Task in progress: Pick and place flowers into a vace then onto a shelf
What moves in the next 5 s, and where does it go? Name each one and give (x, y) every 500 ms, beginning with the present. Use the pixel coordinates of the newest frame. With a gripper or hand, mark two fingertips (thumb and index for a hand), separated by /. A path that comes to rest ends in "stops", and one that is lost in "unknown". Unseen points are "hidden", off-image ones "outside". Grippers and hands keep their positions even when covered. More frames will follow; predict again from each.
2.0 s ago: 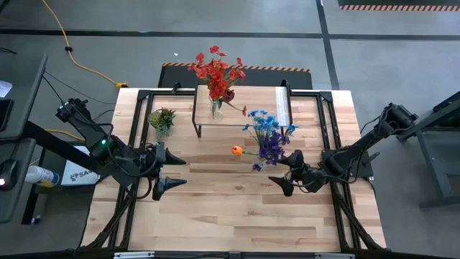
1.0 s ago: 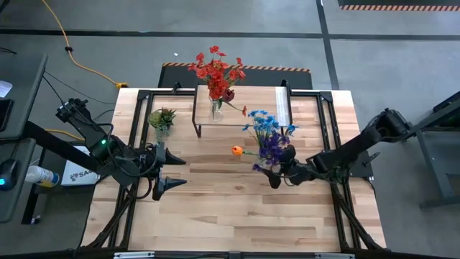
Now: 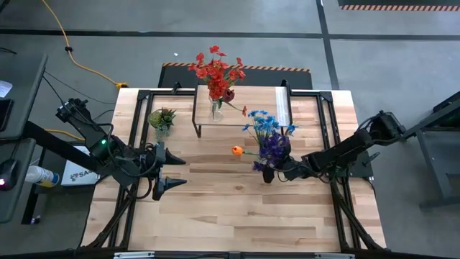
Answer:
glass vase with blue, purple and orange flowers: (267, 141) (267, 141) (267, 140) (268, 138) (269, 136) (267, 134) (264, 137) (273, 142) (280, 140) (295, 127) (308, 114)
robot's right gripper: (253, 162)/(263, 149) (254, 159)/(263, 148) (256, 158)/(262, 150) (257, 156)/(261, 151) (257, 155)/(261, 151) (252, 154)/(256, 148) (254, 157)/(258, 150) (264, 166)/(268, 159) (266, 162)/(271, 155) (274, 150)/(279, 143) (284, 135)/(290, 128)

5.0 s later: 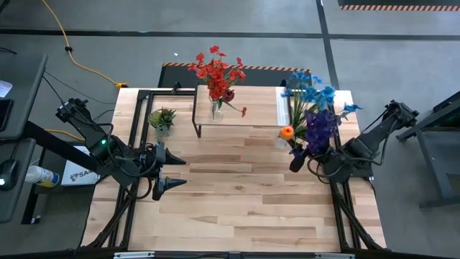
glass vase with blue, purple and orange flowers: (308, 114) (306, 105) (305, 97) (301, 90) (291, 87) (285, 82) (285, 76) (284, 77) (280, 78) stops
robot's right gripper: (284, 135)/(290, 128) (284, 125)/(291, 119) (282, 117)/(288, 111) (283, 109)/(289, 104) (275, 108)/(282, 103) (271, 100)/(278, 96) (270, 93)/(277, 89) (268, 94)/(274, 91) (265, 97)/(271, 94) stops

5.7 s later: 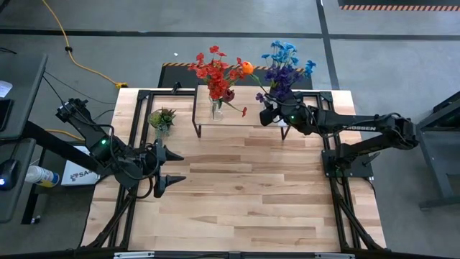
robot's left gripper: (184, 159)/(186, 179) (184, 159)/(186, 179) (184, 158)/(186, 178) (184, 158)/(186, 178) (184, 158)/(186, 178) (184, 158)/(186, 178) (184, 161)/(185, 181) (185, 164)/(185, 184) (186, 175)/(183, 195) (191, 179)/(189, 200) (196, 180)/(191, 199)
robot's right gripper: (263, 100)/(271, 96) (262, 101)/(272, 95) (259, 103)/(272, 96) (259, 105)/(270, 96) (261, 104)/(273, 95) (270, 104)/(282, 96) (273, 114)/(283, 105) (279, 121)/(287, 110) (290, 130)/(295, 118) (302, 137)/(305, 124) (309, 139)/(310, 125)

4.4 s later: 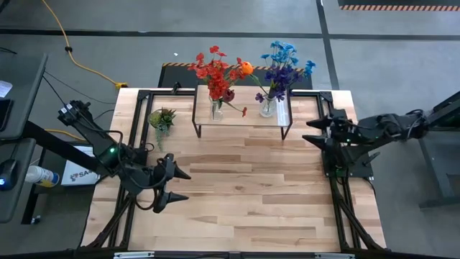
hand on the right: outside outside outside outside outside outside outside outside (377, 6)/(369, 2) (307, 26)/(306, 27) outside
robot's left gripper: (190, 178)/(188, 199) (195, 182)/(191, 202) (197, 171)/(190, 189) (186, 150)/(177, 168) (178, 148)/(170, 166) (180, 152)/(171, 170) (180, 154)/(170, 172) (180, 155)/(170, 173) (182, 154)/(173, 172) stops
robot's right gripper: (300, 137)/(303, 124) (309, 136)/(311, 123) (303, 140)/(306, 127) (314, 135)/(314, 122) (313, 136)/(315, 123) (312, 143)/(311, 128) (304, 158)/(300, 143) (299, 171)/(294, 156) (295, 165)/(291, 150) stops

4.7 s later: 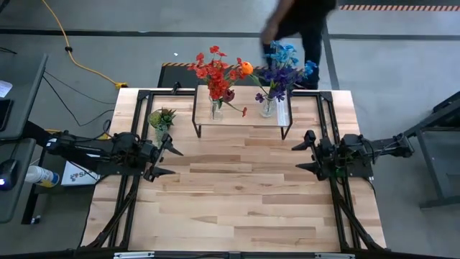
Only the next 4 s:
hand on the right: (261, 40)/(264, 44) outside outside outside outside outside outside outside (326, 5)/(328, 10)

